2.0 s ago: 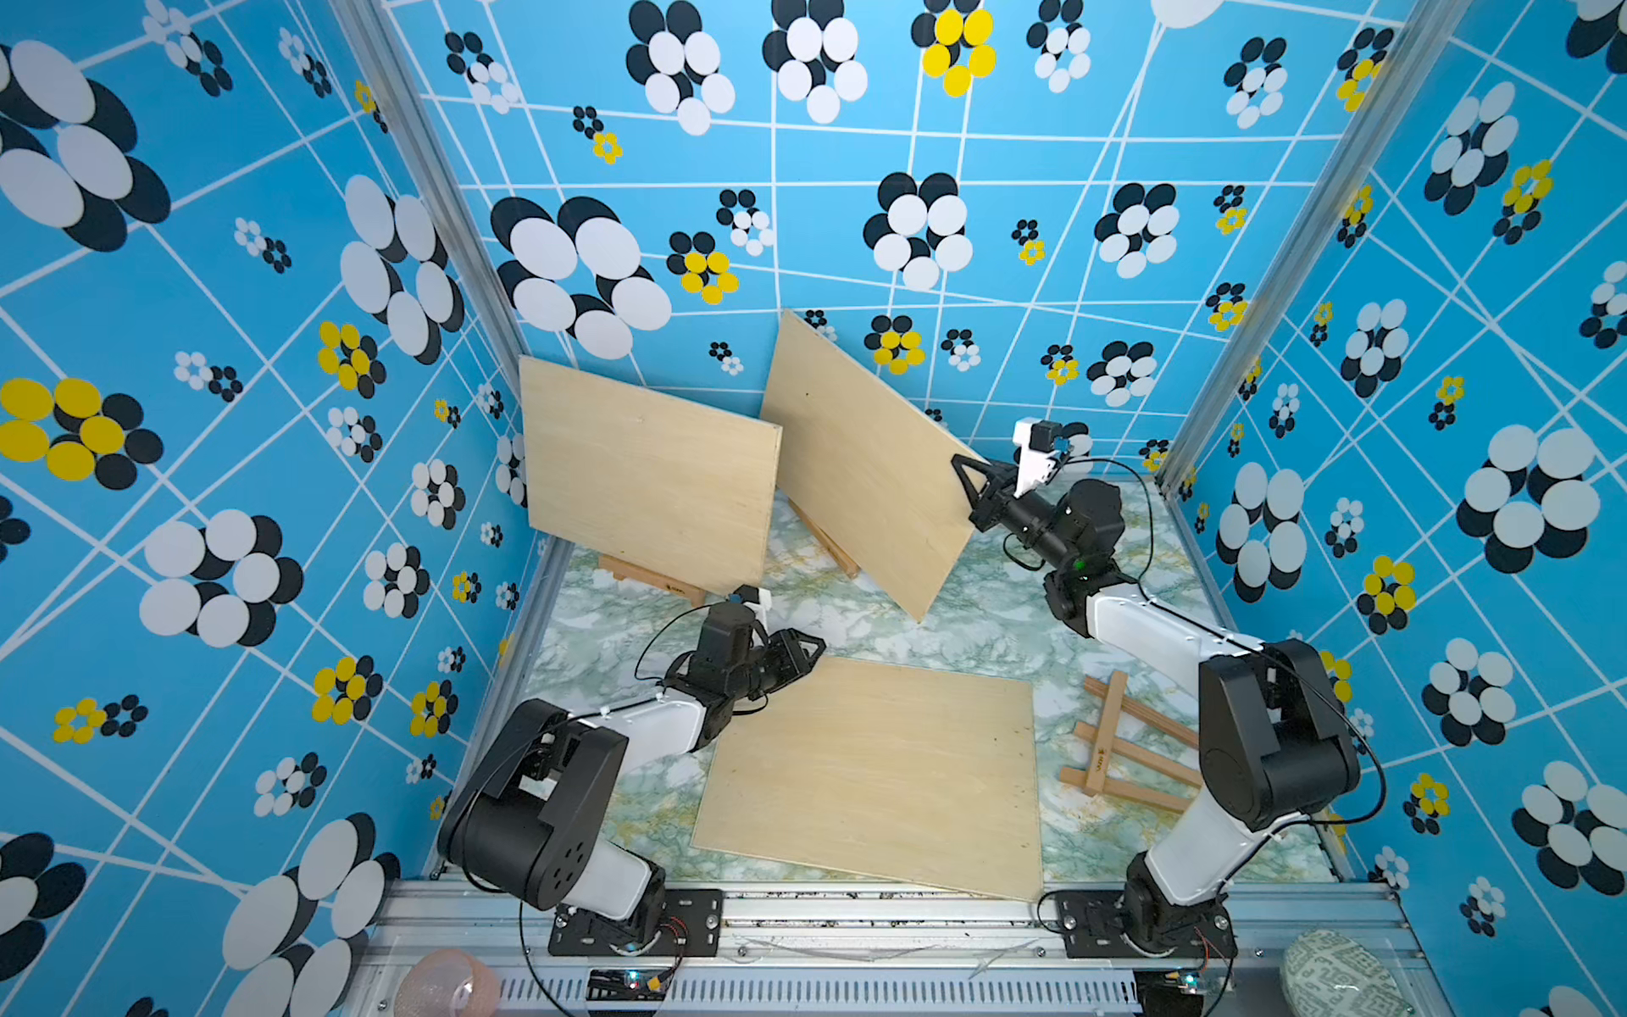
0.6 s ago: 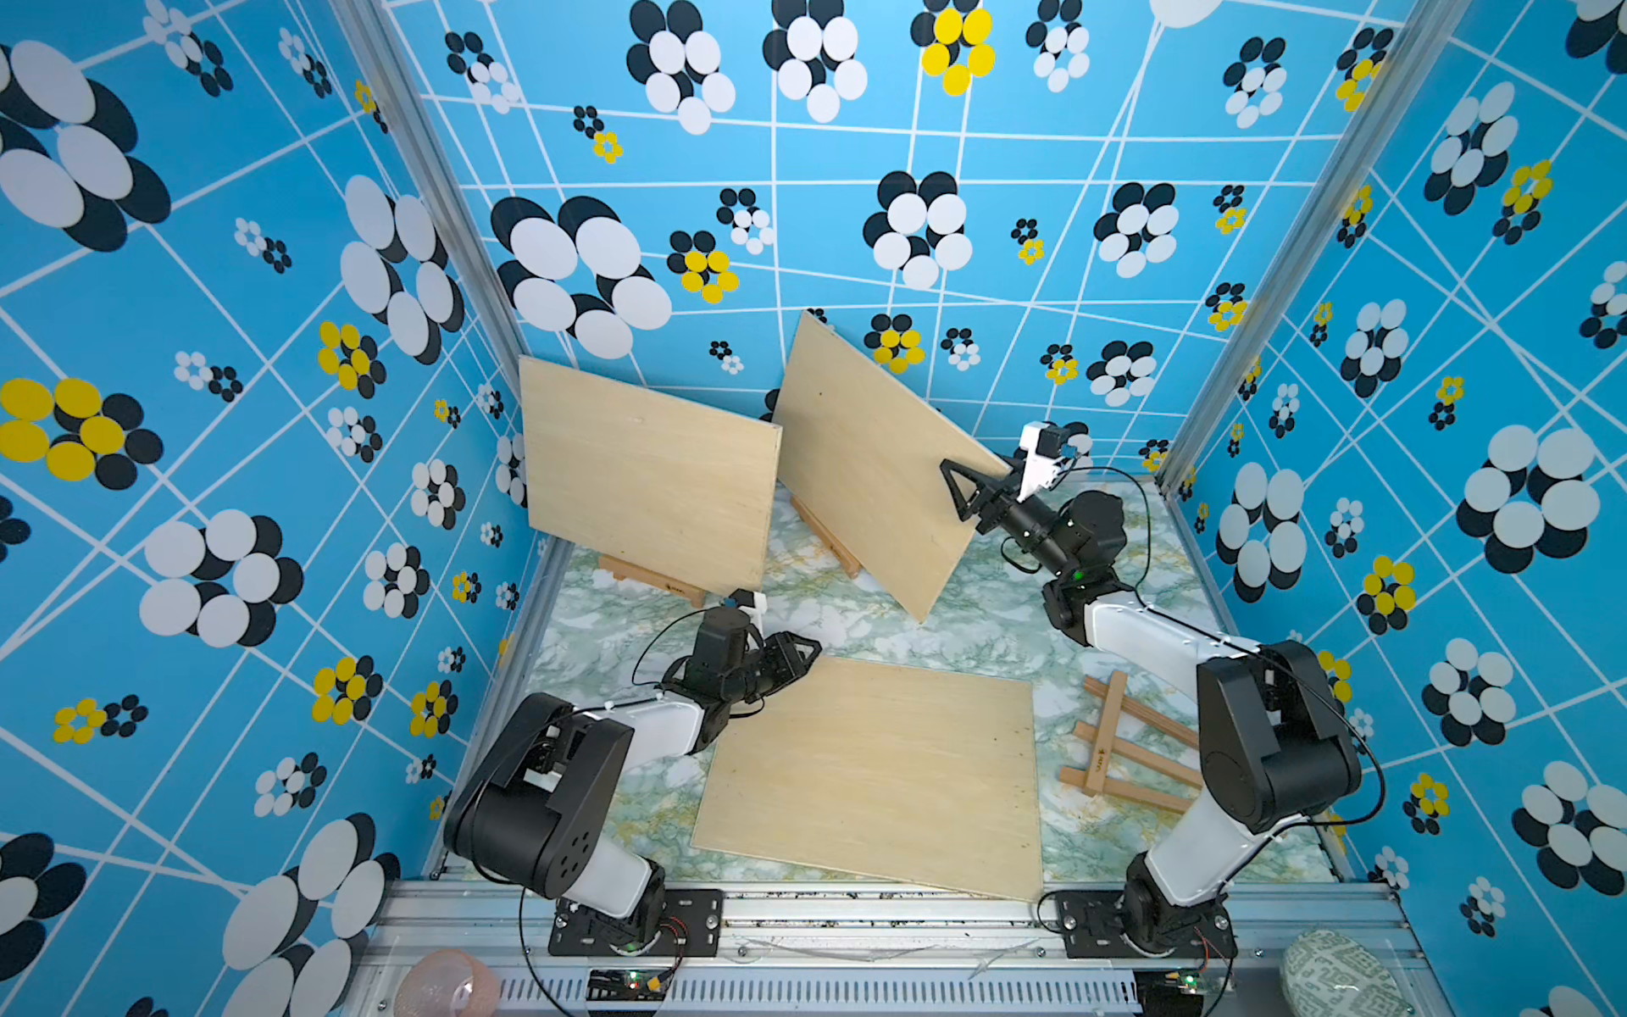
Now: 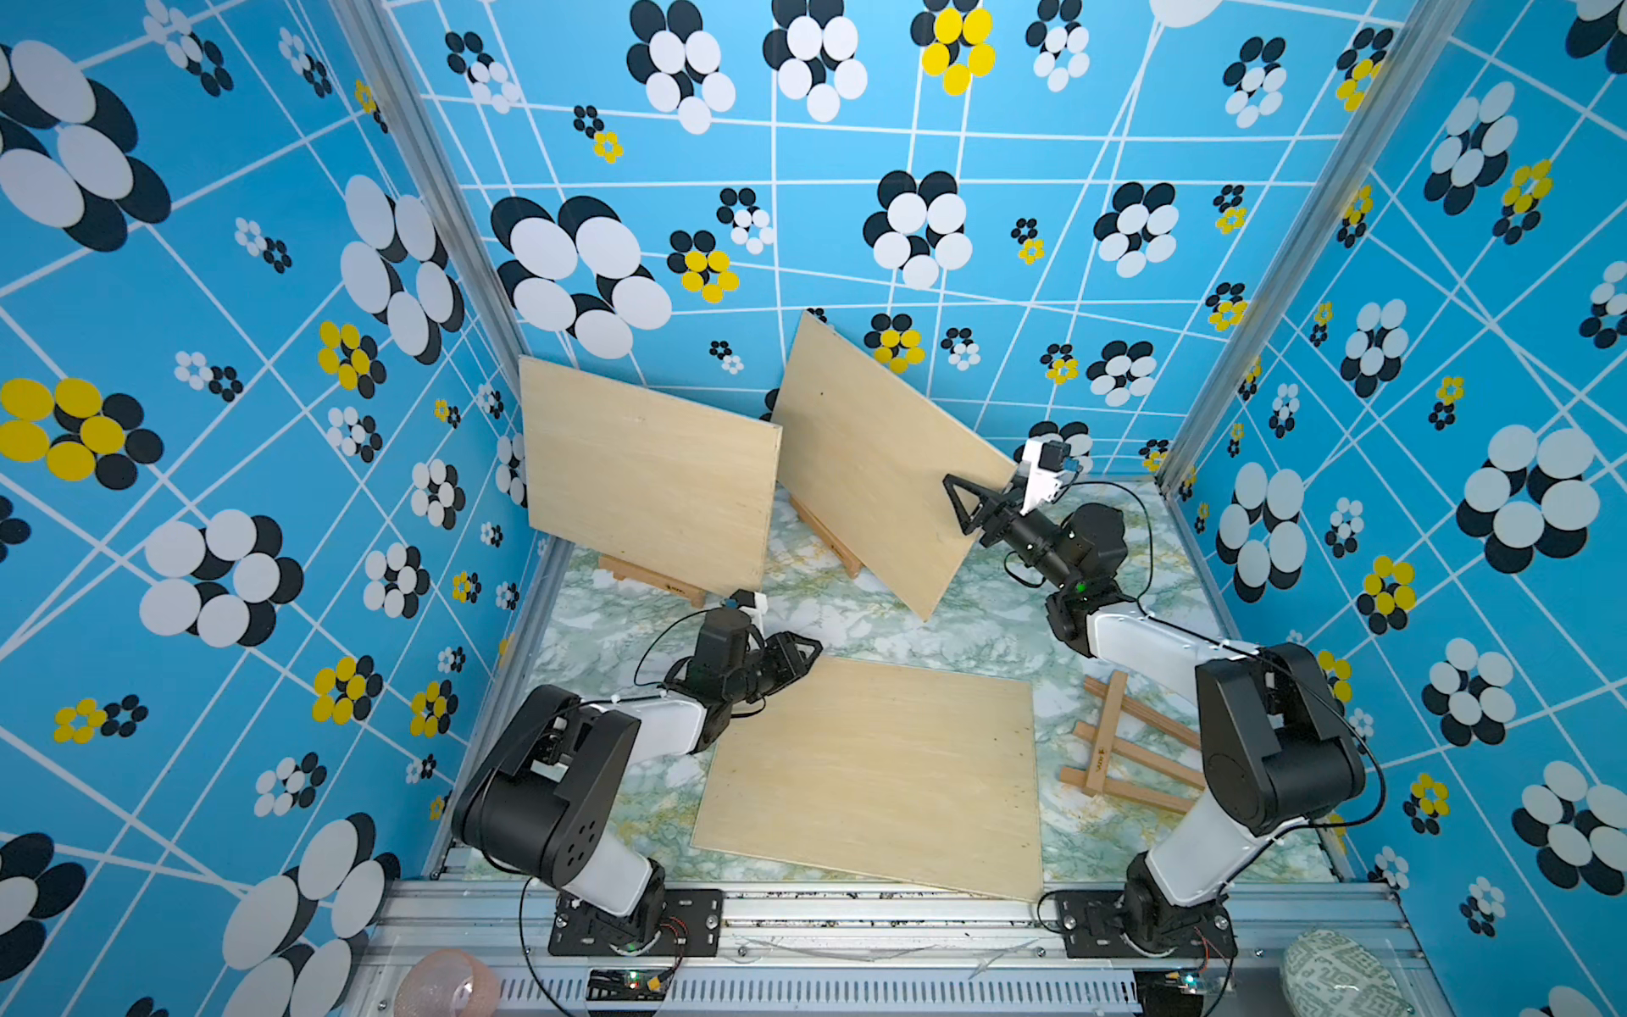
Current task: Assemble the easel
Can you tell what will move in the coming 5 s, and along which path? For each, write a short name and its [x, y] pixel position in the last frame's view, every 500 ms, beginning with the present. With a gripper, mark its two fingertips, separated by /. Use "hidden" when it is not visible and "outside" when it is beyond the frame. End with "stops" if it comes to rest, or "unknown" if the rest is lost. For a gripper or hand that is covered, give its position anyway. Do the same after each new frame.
robot's left gripper: [805, 655]/[820, 646] [805, 660]/[820, 650] [806, 660]/[820, 650] [805, 666]/[819, 657] [804, 668]/[819, 658] [805, 668]/[819, 659] [804, 670]/[819, 660] [799, 659]/[823, 646] [783, 676]/[830, 669] [782, 691]/[832, 691] [779, 688]/[830, 690]
robot's right gripper: [947, 476]/[974, 467] [942, 485]/[957, 481] [943, 484]/[951, 482] [951, 477]/[957, 477] [945, 476]/[952, 477] [940, 477]/[954, 477] [943, 482]/[967, 482] [992, 497]/[1025, 500] [1067, 606]/[1120, 642] [1089, 702]/[1142, 732] [1093, 728]/[1120, 740]

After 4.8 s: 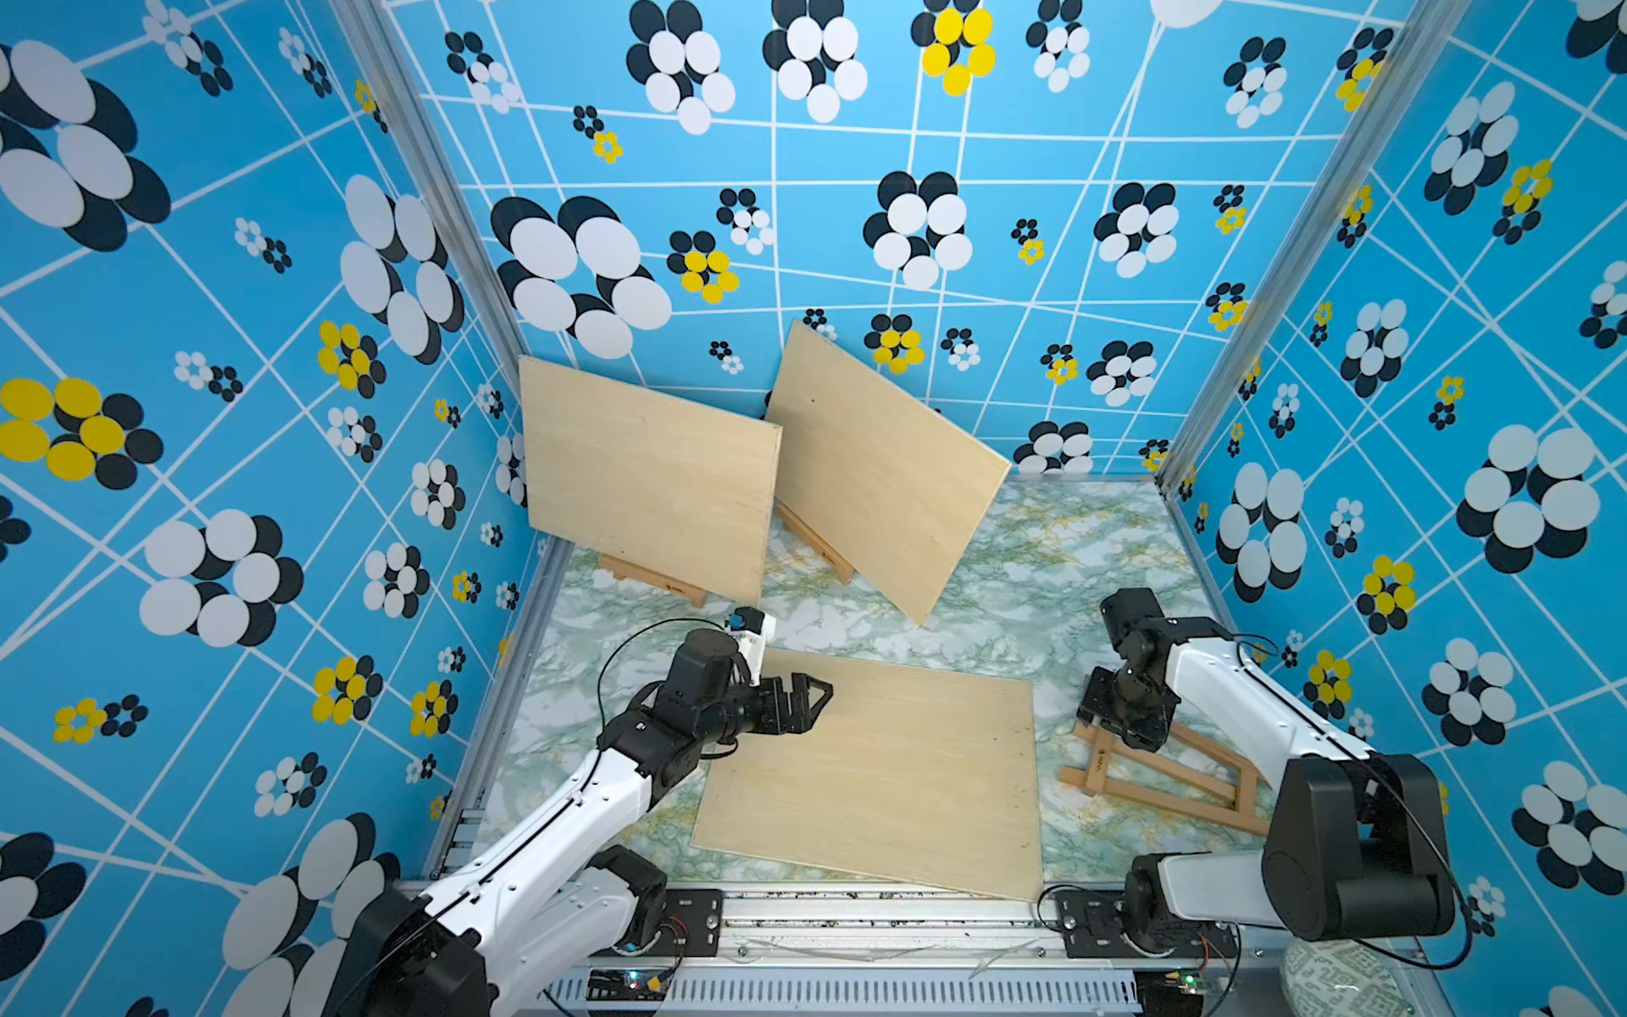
small wooden easel: [1154, 760] [1168, 727] [1191, 621] [1174, 584] [1159, 552] [1173, 540] [1190, 540] [1178, 580] [1167, 639] [1159, 661] [1157, 657]
robot's left gripper: [780, 689]/[830, 691] [777, 689]/[828, 690] [781, 690]/[832, 690] [781, 693]/[832, 692] [777, 693]/[830, 691] [776, 694]/[829, 692] [770, 691]/[824, 690] [837, 684]/[893, 709] [984, 646]/[1030, 676] [1022, 641]/[1066, 670] [1001, 640]/[1043, 661]
robot's right gripper: [1088, 722]/[1128, 741] [1105, 714]/[1116, 717] [1143, 591]/[1157, 590] [1135, 591]/[1144, 586] [1093, 604]/[1101, 598] [1132, 570]/[1141, 564] [1113, 571]/[1123, 567] [1122, 581]/[1137, 582] [1127, 637]/[1141, 639] [1110, 658]/[1123, 661] [1114, 648]/[1127, 651]

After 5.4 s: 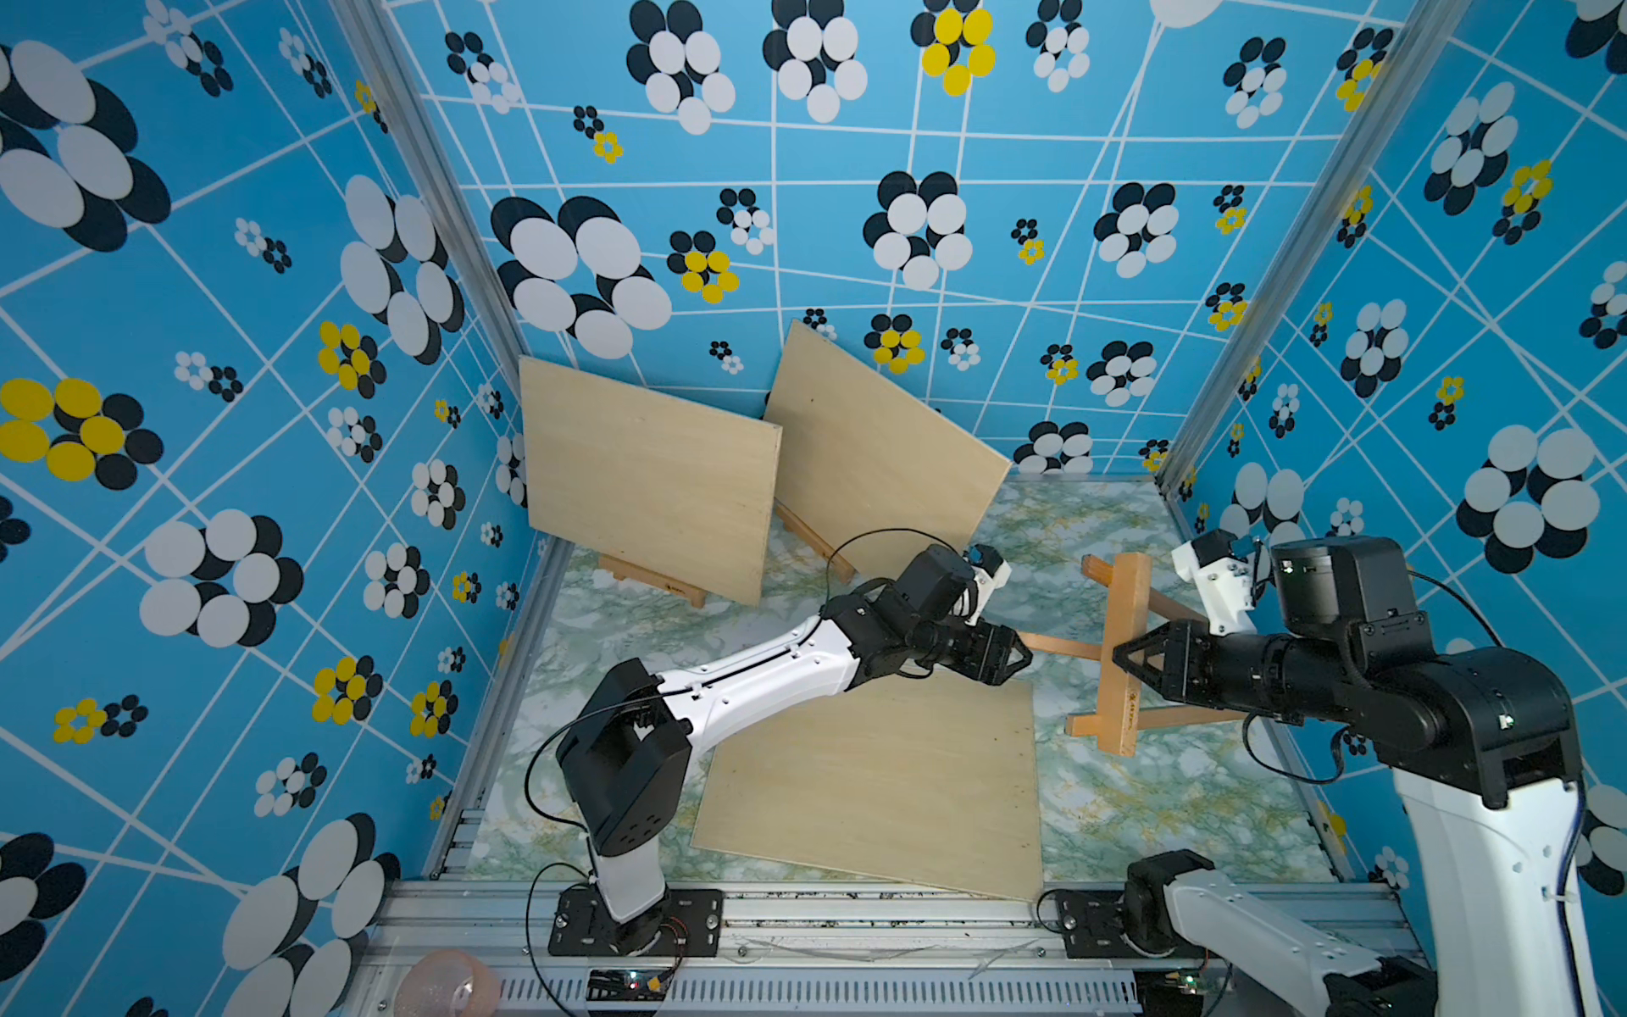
small wooden easel: [1154, 653] [1169, 651] [1241, 615] [1246, 539] [1161, 516] [1149, 537] [1159, 559] [1136, 562] [1136, 575] stops
robot's left gripper: [990, 641]/[1029, 657] [972, 638]/[1013, 649] [939, 630]/[988, 647] [855, 657]/[905, 670] [823, 662]/[873, 673] stops
robot's right gripper: [1117, 656]/[1129, 658] [1132, 650]/[1144, 652] [1166, 621]/[1182, 621] [1169, 559]/[1182, 554] [1094, 554]/[1103, 548] [1092, 589]/[1100, 583] [1110, 608]/[1117, 601] [1082, 608]/[1096, 594] [1083, 634]/[1110, 609] [1099, 615]/[1154, 605] [1140, 641]/[1191, 678]

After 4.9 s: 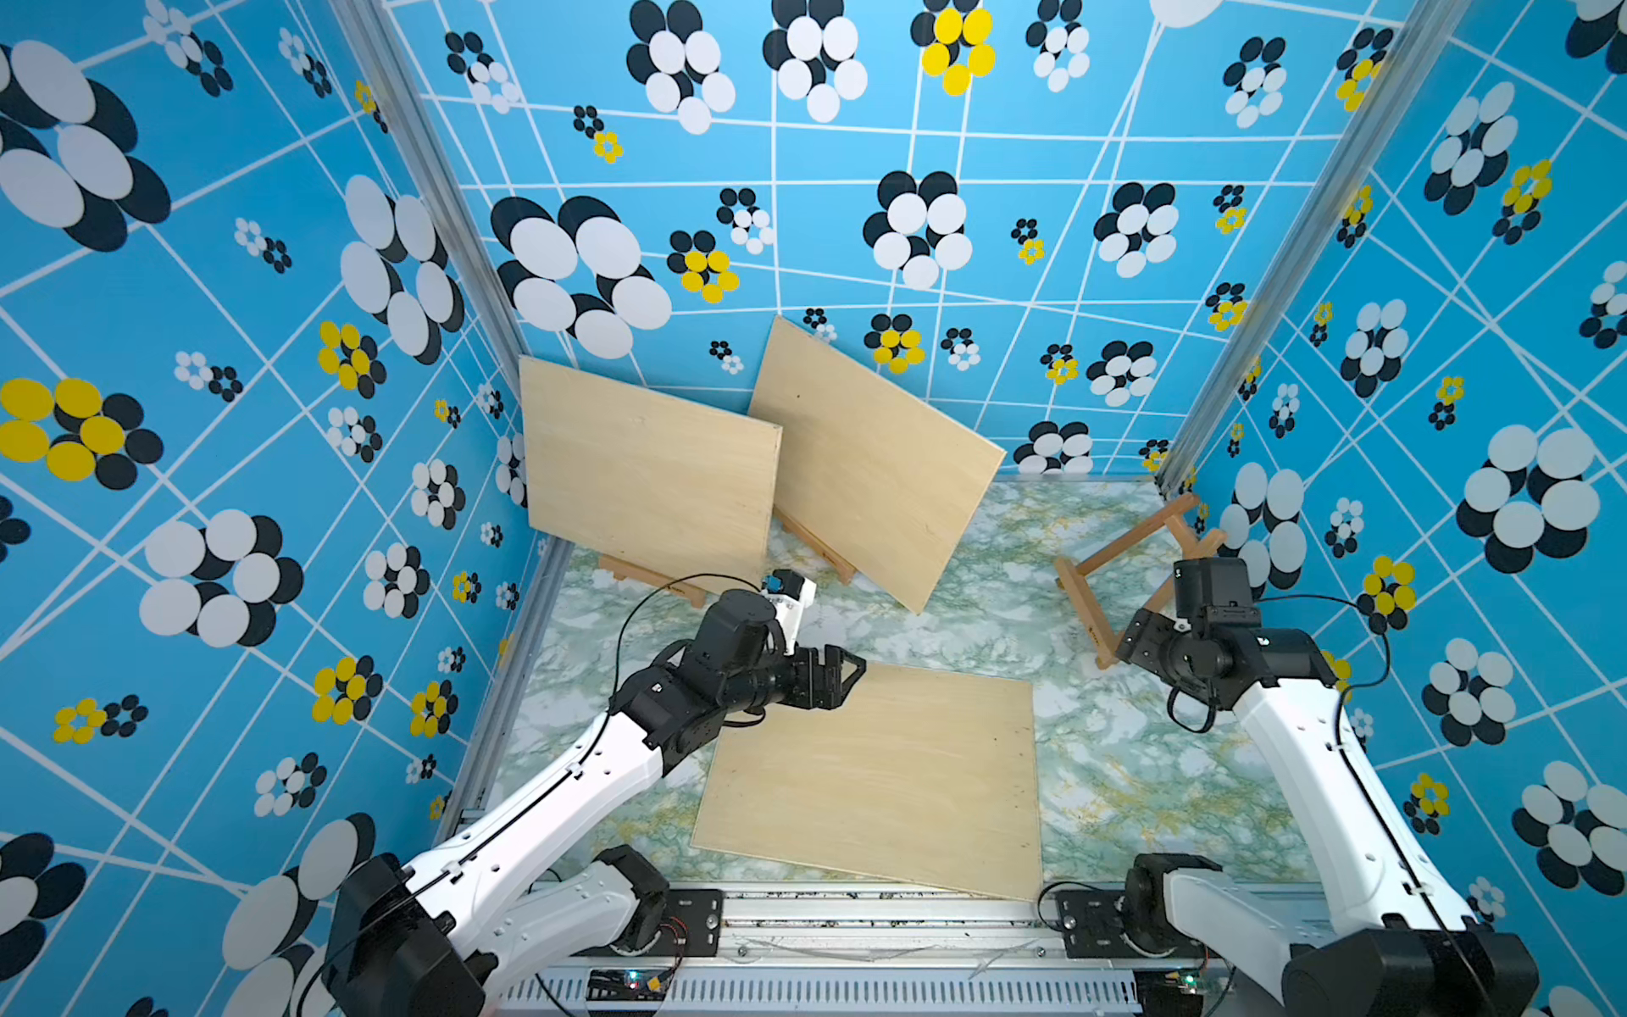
small wooden easel: [1134, 577] [1134, 577] [1134, 577] [1134, 577] [1134, 577] [1133, 575] [1131, 566] [1131, 554] [1131, 554] [1108, 549] [1064, 543]
robot's right gripper: [1133, 642]/[1193, 673] [1200, 571]/[1234, 613] [1217, 546]/[1241, 582] [1208, 528]/[1226, 554] [1205, 528]/[1222, 553] [1199, 536]/[1212, 555] [1183, 534]/[1194, 548] [1171, 532]/[1181, 542] [1176, 528]/[1186, 537] [1168, 524]/[1174, 529] [1111, 516]/[1117, 519]

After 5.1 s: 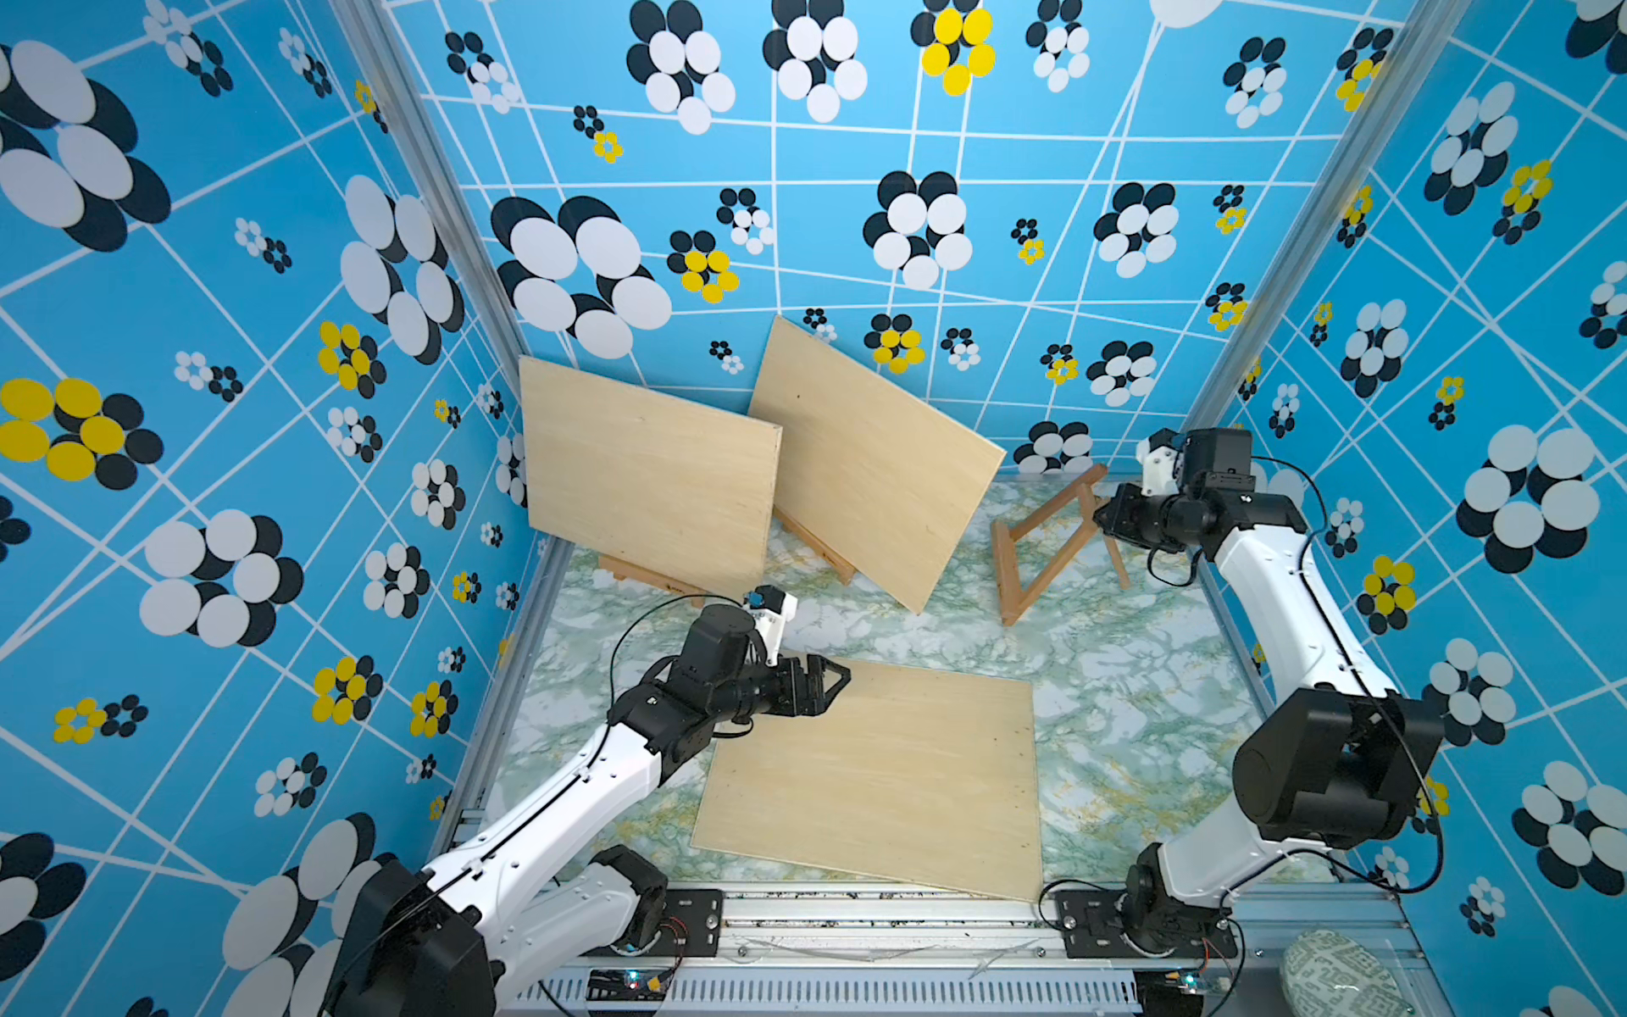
robot's left gripper: [804, 673]/[848, 675] [806, 671]/[851, 673] [807, 669]/[852, 670] [807, 669]/[851, 670] [798, 672]/[844, 673] [797, 666]/[843, 665] [798, 666]/[845, 664] [749, 665]/[805, 655] [719, 703]/[778, 691] [713, 726]/[771, 711] [715, 727]/[773, 711]
robot's right gripper: [1096, 516]/[1103, 518] [1063, 515]/[1074, 516] [1051, 543]/[1088, 549] [1129, 616]/[1137, 628] [1104, 587]/[1104, 589] [1087, 567]/[1087, 568] [1086, 544]/[1087, 545] [1099, 586]/[1116, 610] [1032, 684]/[1074, 720] [1010, 722]/[1053, 756] [996, 727]/[1036, 762]

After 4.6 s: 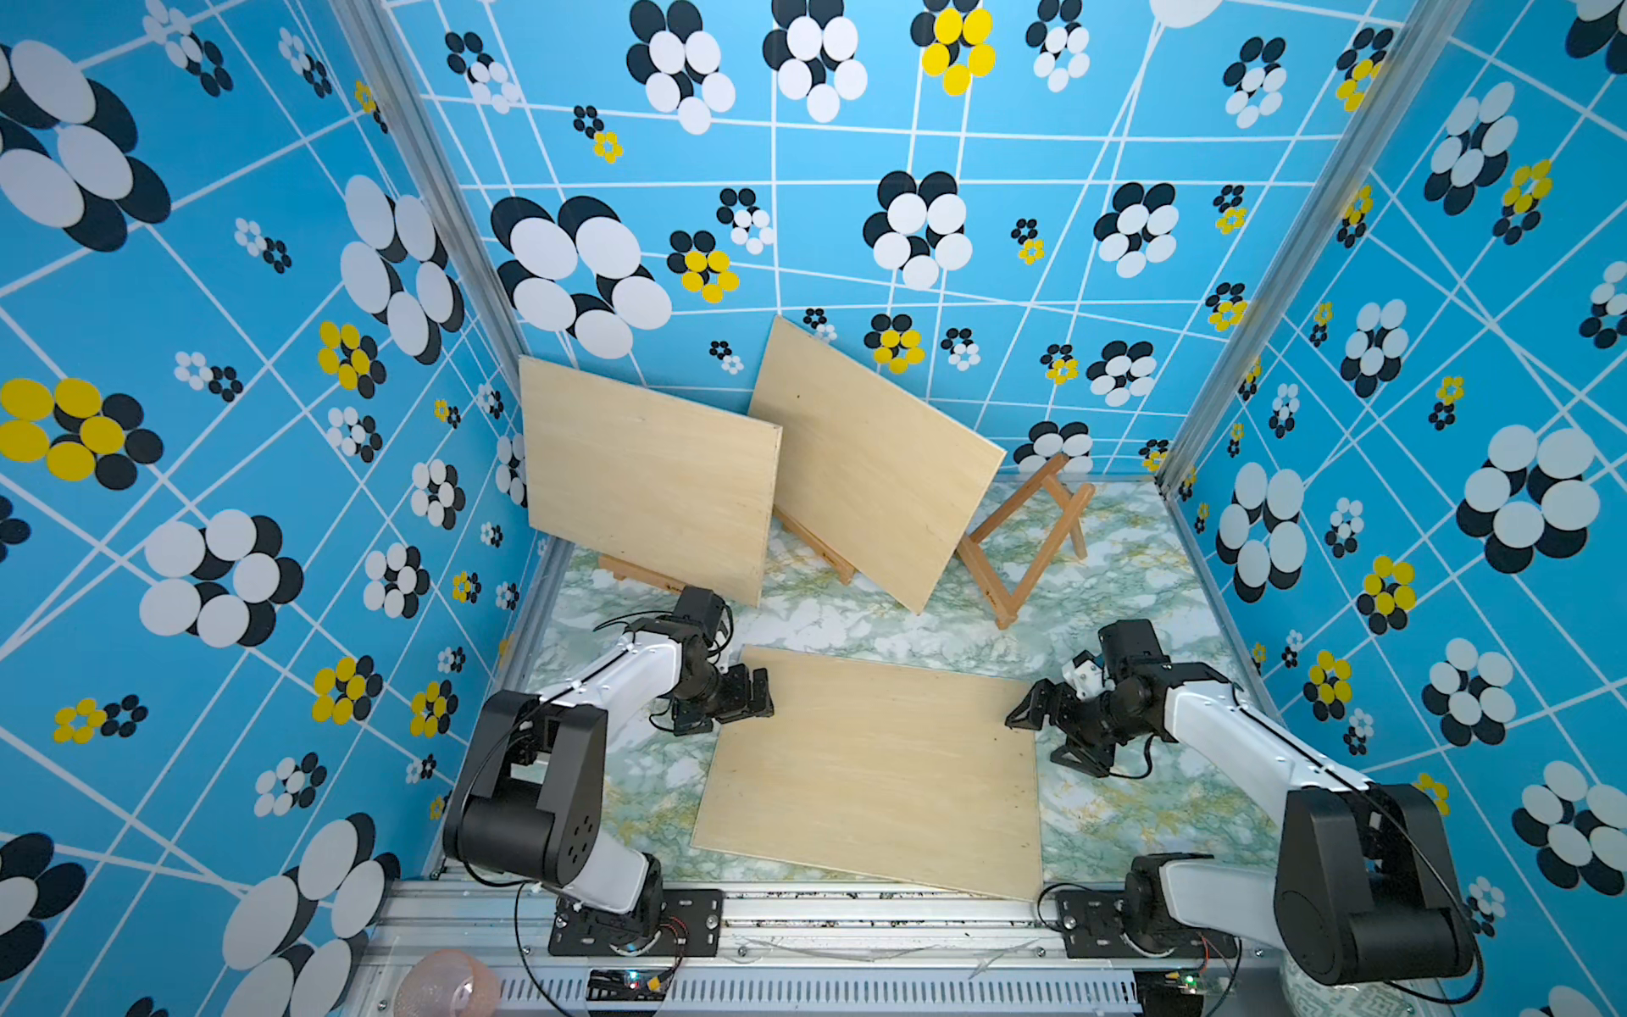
robot's left gripper: [714, 727]/[771, 712] [715, 727]/[773, 711] [716, 721]/[773, 704] [731, 706]/[784, 689] [733, 705]/[786, 688] [733, 705]/[786, 689] [732, 700]/[784, 684] [730, 688]/[782, 675] [740, 689]/[790, 675] [741, 692]/[797, 688] [742, 693]/[800, 698]
robot's right gripper: [1008, 723]/[1051, 757] [995, 726]/[1034, 762] [991, 715]/[1024, 752] [983, 696]/[1003, 731] [987, 749]/[1046, 778] [974, 771]/[1038, 790] [969, 771]/[1028, 793] [950, 745]/[1001, 770] [972, 754]/[1034, 777] [979, 758]/[1041, 782] [990, 760]/[1054, 786]

